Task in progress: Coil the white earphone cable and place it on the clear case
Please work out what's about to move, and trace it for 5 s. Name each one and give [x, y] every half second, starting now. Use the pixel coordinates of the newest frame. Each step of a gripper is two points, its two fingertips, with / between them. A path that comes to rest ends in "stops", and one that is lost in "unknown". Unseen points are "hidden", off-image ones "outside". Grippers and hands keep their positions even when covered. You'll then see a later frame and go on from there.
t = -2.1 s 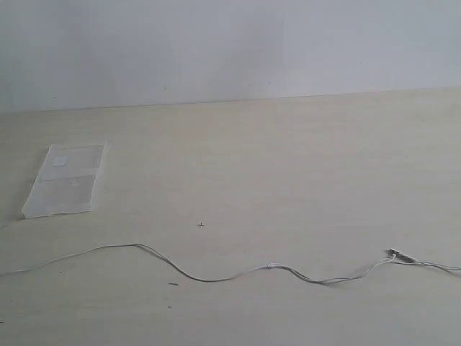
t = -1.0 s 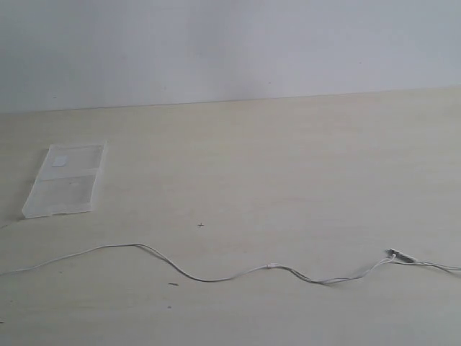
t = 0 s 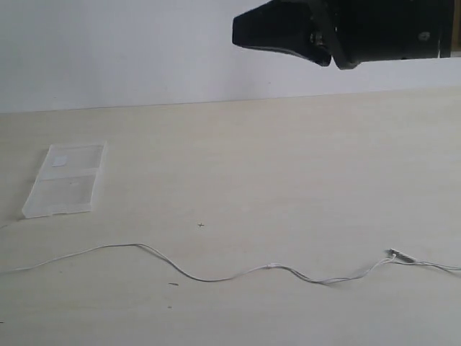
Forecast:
robot's right gripper: [232, 28]/[232, 28] [191, 119]/[191, 119] [222, 97]/[223, 97] [276, 173]/[276, 172] [174, 212]/[181, 205] [134, 226]/[161, 206] [136, 243]/[163, 223] [136, 258]/[162, 239] [133, 258]/[157, 240] [133, 259]/[156, 242] [149, 253]/[150, 252]

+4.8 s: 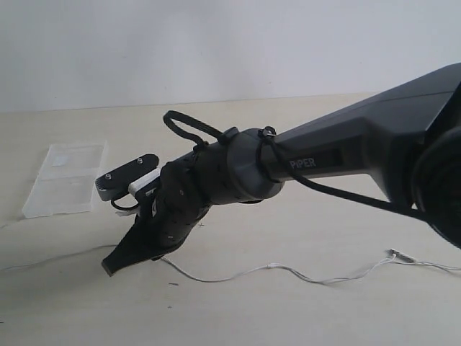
white earphone cable: [243, 273] [239, 254] [184, 162] [179, 155] [176, 162] [180, 162] [228, 157] [192, 167] [180, 169] [146, 169] [149, 169]
robot's left gripper: outside outside outside outside outside outside outside outside [1, 295]/[1, 295] outside [41, 111]/[38, 140]
robot's right gripper: [142, 254]/[149, 249] [141, 209]/[142, 208] outside outside stops

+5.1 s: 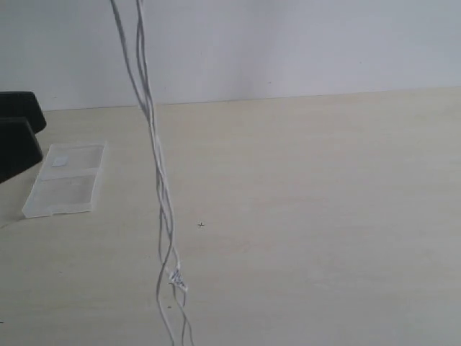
white earphone cable: [160, 169] [205, 164] [133, 169] [186, 177] [186, 169] [140, 173] [127, 178] [113, 183] [99, 187] [164, 178] [229, 169]
robot's left gripper: [46, 112]/[42, 144] [56, 88]/[51, 118] [110, 109]/[101, 158] [181, 116]/[184, 162] [193, 100]/[201, 139] [195, 112]/[198, 124] [173, 109]/[176, 116] [130, 104]/[131, 105] [125, 101]/[126, 102] [131, 102]/[142, 119] [144, 102]/[157, 125]

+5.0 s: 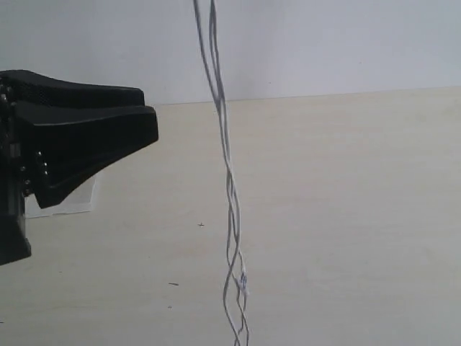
white earphone cable: [229, 169] [189, 169] [188, 172] [182, 172] [155, 169] [154, 163] [153, 162] [151, 170] [137, 150] [113, 148] [107, 122]
robot's left gripper: [144, 102]/[157, 125] [165, 111]/[175, 151] [147, 102]/[163, 138] [152, 130]/[163, 172] [140, 115]/[158, 150] [152, 123]/[169, 155] [164, 122]/[180, 151] [169, 132]/[171, 135] [154, 121]/[156, 123] [94, 96]/[95, 98] [94, 100]/[95, 101]

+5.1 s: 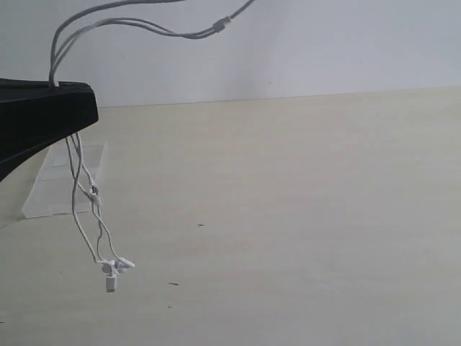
white earphone cable: [107, 115] [169, 141] [115, 187] [99, 205] [96, 214] [79, 219] [76, 205] [77, 190] [76, 188] [76, 189] [73, 185]
robot's left gripper: [95, 101]/[96, 102] [100, 108]/[101, 110] [101, 112]/[102, 113] [102, 115]/[102, 116] [105, 153]/[106, 155] [99, 119]/[100, 121] [95, 108]/[96, 109] [92, 94]/[93, 95] stops
robot's right gripper: outside outside [307, 107]/[356, 74] [245, 100]/[293, 67] [174, 147]/[221, 115] [127, 231]/[170, 180] [128, 257]/[165, 198] [82, 267]/[125, 199] [82, 308]/[117, 241] [90, 301]/[138, 219] [65, 286]/[113, 215]

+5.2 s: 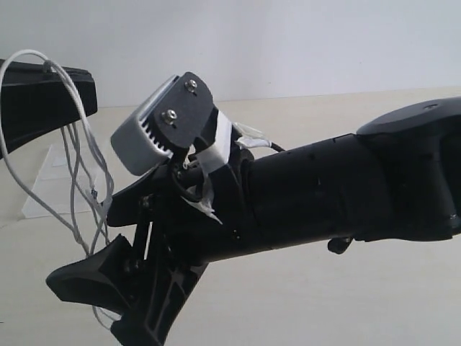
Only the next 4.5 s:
white earphone cable: [72, 184] [72, 182] [72, 180] [72, 179] [72, 180] [71, 177] [68, 175] [65, 174] [67, 177] [72, 183]
robot's left gripper: [94, 91]/[95, 92] [94, 91]/[95, 93] [94, 88]/[95, 90] [95, 87]/[95, 89] [95, 88]/[96, 89] [72, 63]/[73, 64] [8, 23]/[9, 24] [6, 20]/[6, 21] [10, 55]/[12, 55] [1, 59]/[25, 74]
robot's right gripper: [51, 290]/[98, 220] [55, 285]/[95, 227] [59, 279]/[90, 233] [49, 267]/[74, 231] [58, 253]/[64, 244] [60, 246]/[61, 244] [59, 237]/[61, 235] [61, 238]/[62, 236] [78, 227]/[80, 226] [81, 227]/[82, 226]

